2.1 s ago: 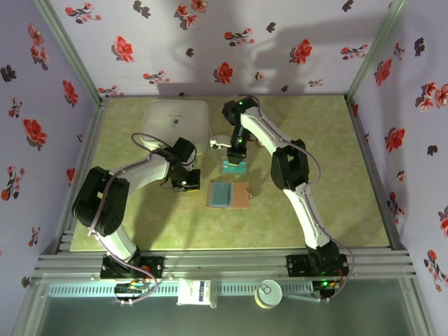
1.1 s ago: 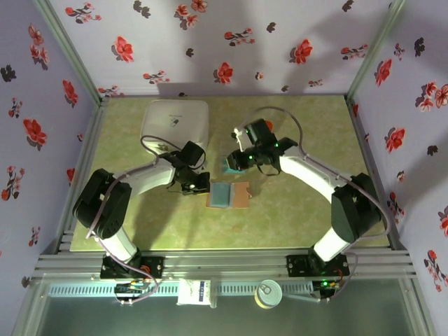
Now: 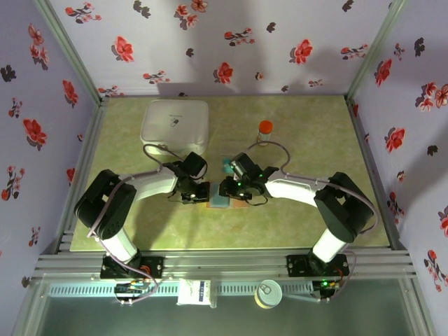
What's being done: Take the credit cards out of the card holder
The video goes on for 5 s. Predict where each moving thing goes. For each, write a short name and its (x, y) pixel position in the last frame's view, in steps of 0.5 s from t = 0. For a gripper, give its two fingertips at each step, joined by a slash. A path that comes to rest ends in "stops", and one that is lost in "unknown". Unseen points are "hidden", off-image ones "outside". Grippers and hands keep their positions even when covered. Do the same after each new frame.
robot's right gripper: (220, 192)/(227, 193) (219, 194)/(224, 195) (224, 195)/(229, 196) (226, 196)/(228, 196) (223, 194)/(225, 194) (220, 192)/(224, 193) (223, 194)/(227, 194) (226, 194)/(229, 194) (228, 196)/(230, 196) (225, 191)/(229, 192) (218, 191)/(222, 192)

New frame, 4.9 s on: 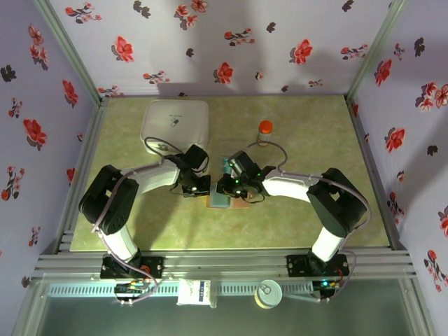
robot's left gripper: (207, 193)/(207, 193) (206, 193)/(206, 193) (206, 193)/(206, 193) (212, 189)/(217, 187) (218, 191)/(224, 190) (222, 190)/(225, 189) (235, 188)/(243, 186) (237, 191)/(247, 188) (222, 183)/(230, 181) (209, 186)/(215, 184) (209, 186)/(212, 185)
robot's right gripper: (217, 189)/(221, 190) (221, 194)/(225, 195) (226, 194)/(230, 196) (227, 194)/(231, 195) (227, 194)/(231, 195) (231, 191)/(235, 193) (249, 184)/(254, 185) (255, 181)/(262, 183) (242, 183)/(248, 184) (228, 183)/(234, 185) (223, 186)/(229, 187)

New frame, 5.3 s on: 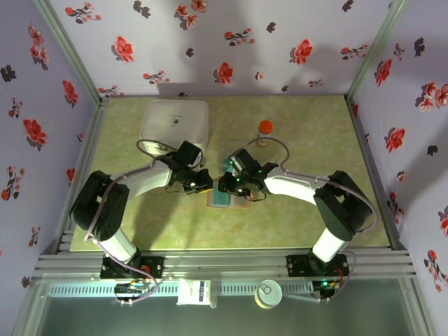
robot's right gripper: (219, 188)/(225, 189) (219, 190)/(224, 191) (220, 191)/(225, 192) (223, 192)/(228, 193) (224, 190)/(229, 191) (222, 191)/(226, 193) (225, 192)/(230, 194) (229, 187)/(233, 188) stops

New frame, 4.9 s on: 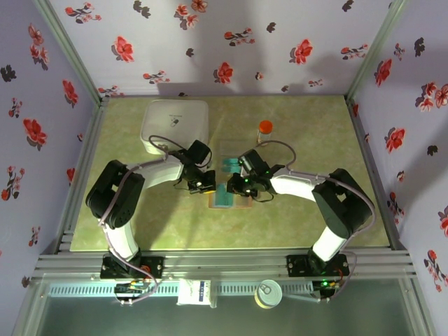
teal credit card: (224, 195) (224, 195) (224, 195) (225, 195) (226, 194) (226, 194) (227, 193) (238, 189) (240, 172) (236, 159) (234, 159)
robot's left gripper: (213, 189)/(213, 189) (218, 192)/(218, 192) (216, 192)/(216, 192) (215, 192)/(215, 192) (216, 192)/(216, 192) (219, 193)/(219, 193) (218, 193)/(218, 193) (218, 193)/(218, 193) (213, 188)/(213, 188) (197, 186)/(197, 186) (192, 186)/(192, 186)
robot's right gripper: (228, 189)/(232, 190) (227, 190)/(231, 191) (225, 193)/(229, 195) (228, 192)/(232, 193) (230, 186)/(234, 188) (230, 191)/(234, 193) (229, 190)/(230, 191) (239, 189)/(240, 189) (242, 168)/(242, 168) (237, 155)/(237, 154) (232, 155)/(232, 154)

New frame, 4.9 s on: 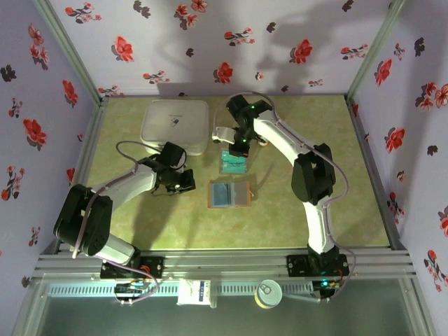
robot's left gripper: (192, 186)/(192, 186) (192, 189)/(192, 189) (196, 180)/(197, 180) (204, 183)/(205, 183) (209, 195)/(209, 195) (207, 195)/(207, 195) (207, 195)/(207, 195) (206, 195)/(206, 195) (204, 192)/(204, 192) (213, 189)/(219, 187) (219, 190)/(223, 189)
robot's right gripper: (232, 154)/(232, 153) (232, 159)/(232, 159) (235, 155)/(235, 153) (233, 161)/(236, 159) (228, 181)/(232, 181) (220, 185)/(223, 186) (220, 192)/(224, 193) (224, 193)/(227, 194) stops

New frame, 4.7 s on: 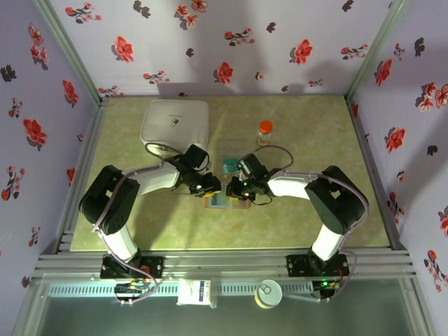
robot's left gripper: (214, 191)/(219, 189) (221, 189)/(225, 187) (236, 185)/(243, 183) (234, 187)/(244, 184) (214, 182)/(218, 181) (210, 190)/(212, 189) (210, 193)/(212, 192) (211, 193)/(212, 193) (211, 193)/(212, 193) (208, 193)/(209, 192) (217, 188)/(217, 188)
robot's right gripper: (226, 193)/(229, 194) (228, 189)/(232, 190) (256, 174)/(261, 176) (259, 180)/(264, 181) (231, 181)/(235, 182) (220, 186)/(226, 188) (220, 189)/(225, 190) (221, 192)/(225, 193) (220, 192)/(225, 193) (224, 193)/(229, 194) (226, 191)/(231, 192)

